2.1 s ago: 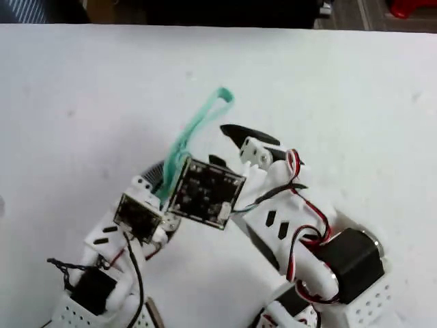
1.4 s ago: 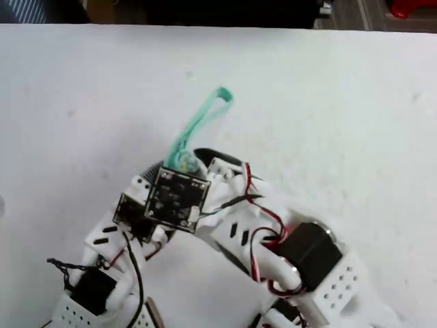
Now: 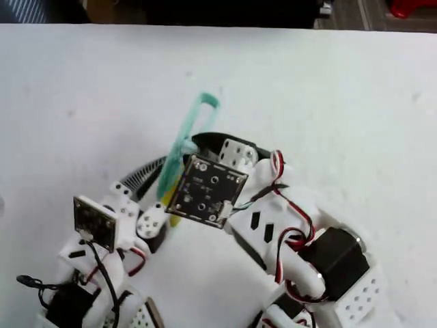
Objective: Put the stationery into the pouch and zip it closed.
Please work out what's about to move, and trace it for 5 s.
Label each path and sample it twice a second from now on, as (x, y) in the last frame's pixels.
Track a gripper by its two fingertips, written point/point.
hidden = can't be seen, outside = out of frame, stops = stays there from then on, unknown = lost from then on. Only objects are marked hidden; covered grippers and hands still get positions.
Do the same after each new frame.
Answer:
translucent zipper pouch with teal trim: (188, 150) (186, 153) (187, 161) (186, 163) (184, 161) (185, 158) (189, 153) (190, 151) (189, 148) (170, 133) (161, 112)
left gripper: (171, 156)/(183, 162) (166, 162)/(176, 166) (169, 171)/(180, 176) (170, 171)/(181, 176) (169, 169)/(179, 173) (170, 167)/(180, 171) (174, 167)/(183, 172) (174, 167)/(183, 174) (172, 161)/(181, 168) (152, 141)/(163, 147) (146, 115)/(157, 122)
right gripper: (189, 144)/(192, 137) (183, 142)/(185, 136) (184, 133)/(188, 128) (185, 119)/(188, 114) (183, 103)/(187, 98) (192, 86)/(195, 81) (209, 69)/(213, 64) (216, 64)/(220, 60) (263, 73)/(268, 70) (341, 94)/(355, 93) (362, 123)/(381, 123)

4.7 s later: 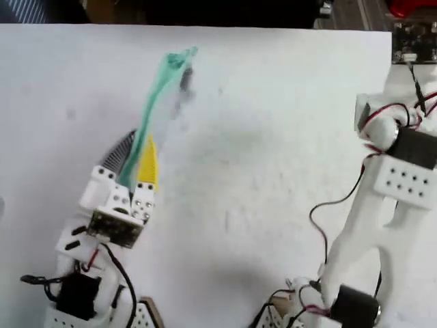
translucent zipper pouch with teal trim: (156, 123) (165, 103) (176, 95) (192, 139) (208, 182) (208, 182) (208, 182) (214, 182) stops
left gripper: (138, 128)/(150, 134) (152, 103)/(163, 111) (174, 96)/(183, 106) (226, 163)/(232, 171) (277, 231)/(281, 236) (130, 139)/(135, 142) (135, 166)/(140, 168) (155, 169)/(160, 172) (88, 118)/(94, 120) (68, 112)/(74, 113) (50, 128)/(55, 130)
right gripper: (382, 106)/(403, 106) (344, 137)/(361, 137) (315, 162)/(329, 162) (321, 162)/(334, 162) (326, 162)/(340, 162) (318, 164)/(332, 164) (314, 167)/(328, 167) (314, 167)/(328, 167) (328, 133)/(339, 133) (319, 114)/(329, 113) (305, 135)/(314, 132)

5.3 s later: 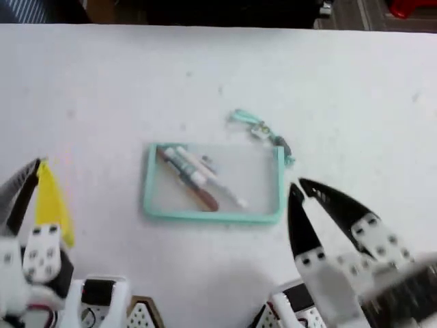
left gripper: (39, 159)/(44, 161) (45, 195)/(50, 197) (69, 179)/(74, 182) (94, 164)/(98, 166) (112, 154)/(115, 156) (121, 154)/(124, 156) (131, 180)/(134, 182) (130, 207)/(134, 208) stops
right gripper: (292, 182)/(300, 178) (317, 228)/(324, 224) (303, 204)/(310, 202) (290, 181)/(296, 179) (281, 166)/(286, 165) (277, 163)/(283, 163) (277, 185)/(282, 184) (274, 213)/(279, 212) (273, 214)/(278, 213) (269, 215)/(274, 214) (269, 215)/(274, 214)

